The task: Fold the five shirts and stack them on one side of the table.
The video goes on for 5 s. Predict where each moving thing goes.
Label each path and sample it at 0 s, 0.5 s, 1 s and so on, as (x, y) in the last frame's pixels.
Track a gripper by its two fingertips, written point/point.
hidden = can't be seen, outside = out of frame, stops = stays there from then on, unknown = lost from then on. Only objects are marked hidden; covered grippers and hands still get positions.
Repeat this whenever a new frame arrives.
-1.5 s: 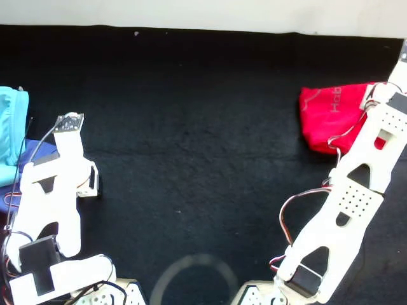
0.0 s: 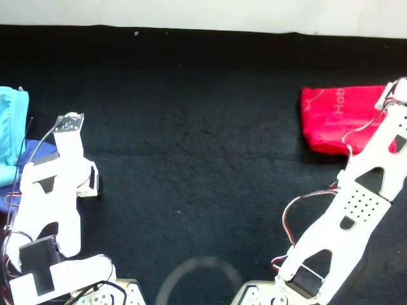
left gripper: (97, 193)/(91, 193) (97, 193)/(91, 193) (97, 193)/(91, 193) (98, 192)/(92, 193) (99, 192)/(93, 193) (81, 180)/(72, 183) (33, 152)/(19, 158) outside outside outside outside
right gripper: (383, 116)/(392, 119) (364, 133)/(373, 137) (345, 151)/(354, 154) (325, 180)/(334, 183) (306, 210)/(314, 213) (294, 228)/(302, 230) stops

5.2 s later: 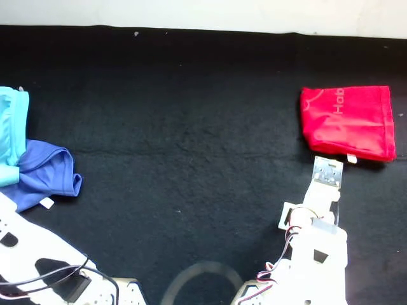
turquoise shirt: (10, 133) (11, 127) (23, 107) (80, 110) (108, 117) (112, 119) (113, 119) (118, 119) (125, 119) stops
dark blue shirt: (34, 174) (35, 170) (36, 136) (131, 121) (163, 130) (166, 134) (167, 135) (167, 137) stops
left gripper: outside outside (27, 79)/(21, 81) (118, 82)/(113, 82) (169, 98)/(163, 97) (181, 104)/(167, 102) (187, 108)/(163, 105) (146, 120)/(119, 119) (84, 145)/(59, 148) (87, 164)/(63, 167) (94, 171)/(70, 175)
right gripper: (294, 228)/(302, 230) (294, 228)/(302, 230) (294, 228)/(302, 230) (294, 228)/(302, 230) (294, 228)/(302, 230) (294, 228)/(302, 230) (294, 228)/(302, 230) (294, 228)/(302, 229) (289, 217)/(297, 218) (251, 180)/(263, 177) (215, 148)/(230, 143)

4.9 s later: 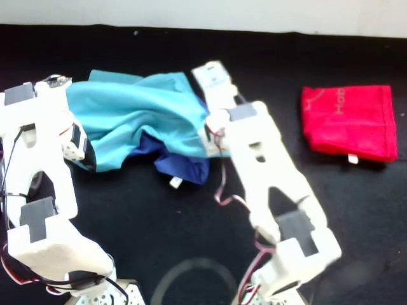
turquoise shirt: (125, 119) (125, 119) (125, 119) (124, 118) (122, 117) (137, 117) (155, 116) (171, 116) (178, 116) (180, 116) (183, 114)
dark blue shirt: (166, 139) (166, 139) (166, 139) (167, 137) (168, 134) (184, 135) (204, 137) (222, 138) (229, 137) (230, 137) (220, 136)
left gripper: (94, 171)/(70, 175) (96, 171)/(72, 175) (97, 170)/(74, 175) (98, 173)/(75, 177) (100, 175)/(76, 179) (133, 179)/(111, 179) (175, 182)/(154, 177) (213, 184)/(193, 174) (233, 177)/(210, 165) (231, 171)/(212, 161) (204, 163)/(198, 160)
right gripper: (217, 152)/(231, 147) (207, 134)/(223, 128) (196, 116)/(214, 110) (195, 119)/(207, 115) (193, 123)/(199, 120) (213, 118)/(219, 117) (239, 112)/(244, 111) (262, 106)/(267, 106) (271, 104)/(276, 104) stops

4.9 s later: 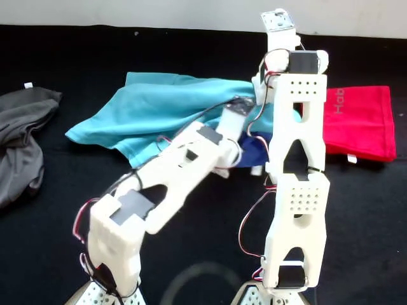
turquoise shirt: (180, 116) (196, 106) (212, 97) (224, 97) (228, 113) (229, 121) stops
dark blue shirt: (229, 136) (186, 136) (143, 137) (84, 152) (53, 164) (50, 166) (48, 168) (46, 172) (20, 156) hidden hidden
grey shirt: (20, 141) (20, 141) (20, 141) (20, 141) (20, 141) (20, 141) (20, 141) (20, 141) (19, 132) (6, 144) (6, 144)
left gripper: (217, 168)/(212, 165) (151, 140)/(145, 139) (84, 112)/(78, 113) outside outside outside outside (116, 167)/(91, 166) (24, 170)/(11, 176) outside (17, 125)/(1, 132)
right gripper: (271, 105)/(276, 105) (280, 89)/(285, 89) (288, 72)/(293, 72) (287, 67)/(292, 68) (280, 87)/(286, 87) (283, 97)/(289, 97) (287, 96)/(293, 96) stops

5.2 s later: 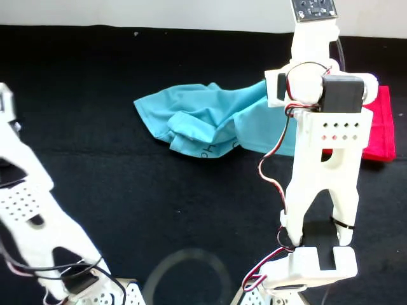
turquoise shirt: (230, 119) (230, 119) (230, 119) (229, 119) (228, 119) (196, 110) (171, 133) (163, 153) (163, 156) (161, 152) (163, 149)
left gripper: (17, 125)/(1, 132) (125, 129)/(106, 129) (176, 127)/(152, 125) (179, 127)/(158, 124) (170, 128)/(165, 126) (95, 92)/(89, 93) (66, 122)/(60, 123) (74, 168)/(68, 169) (78, 179)/(72, 180) stops
right gripper: (287, 96)/(293, 96) (287, 96)/(293, 96) (287, 96)/(293, 96) (287, 96)/(293, 96) (287, 97)/(293, 97) (276, 111)/(282, 109) (247, 137)/(253, 135) (231, 166)/(237, 164) (231, 179)/(237, 177) (222, 179)/(228, 177) (228, 149)/(237, 147)

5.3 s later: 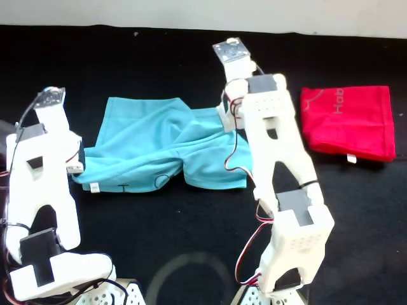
turquoise shirt: (165, 147) (165, 147) (165, 147) (165, 147) (165, 147) (165, 146) (166, 146) (167, 147) (167, 153) stops
right gripper: (232, 132)/(242, 130) (236, 152)/(253, 147) (229, 179)/(247, 172) (228, 183)/(247, 176) (227, 185)/(246, 178) (230, 180)/(246, 175) (238, 178)/(245, 175) (242, 180)/(248, 177) (238, 203)/(246, 199) (235, 207)/(248, 201) (233, 207)/(251, 198)

